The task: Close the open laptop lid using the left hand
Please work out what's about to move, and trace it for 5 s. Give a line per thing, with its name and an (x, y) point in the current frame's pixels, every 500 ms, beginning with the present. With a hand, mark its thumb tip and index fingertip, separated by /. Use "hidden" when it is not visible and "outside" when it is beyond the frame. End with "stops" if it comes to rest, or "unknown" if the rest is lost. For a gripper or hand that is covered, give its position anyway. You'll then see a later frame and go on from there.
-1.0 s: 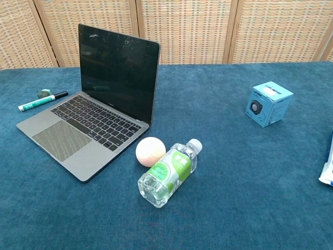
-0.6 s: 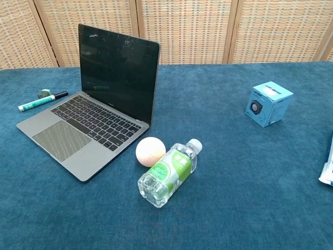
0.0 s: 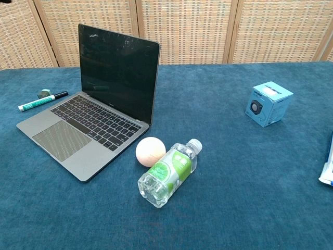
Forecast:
gray laptop: (98, 106) (98, 106) (98, 106) (98, 106) (97, 106) (92, 107) (87, 111) (83, 116) (81, 121) (80, 125) (81, 129)
five-fingered robot hand: outside (68, 1)/(94, 0) (101, 10)/(132, 12) (113, 26)/(138, 32) (112, 26)/(131, 39) (98, 19)/(119, 42) (77, 27)/(98, 54) (61, 37)/(86, 64) (51, 51)/(80, 74) (45, 71)/(76, 88) (38, 95)/(71, 110)

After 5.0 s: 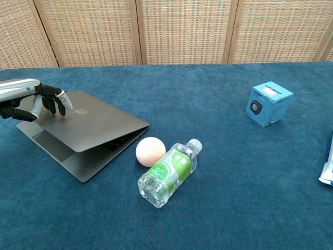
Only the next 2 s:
five-fingered robot hand: (38, 95)/(71, 110) (36, 111)/(67, 124) (38, 111)/(69, 124) (0, 58)/(36, 55) outside

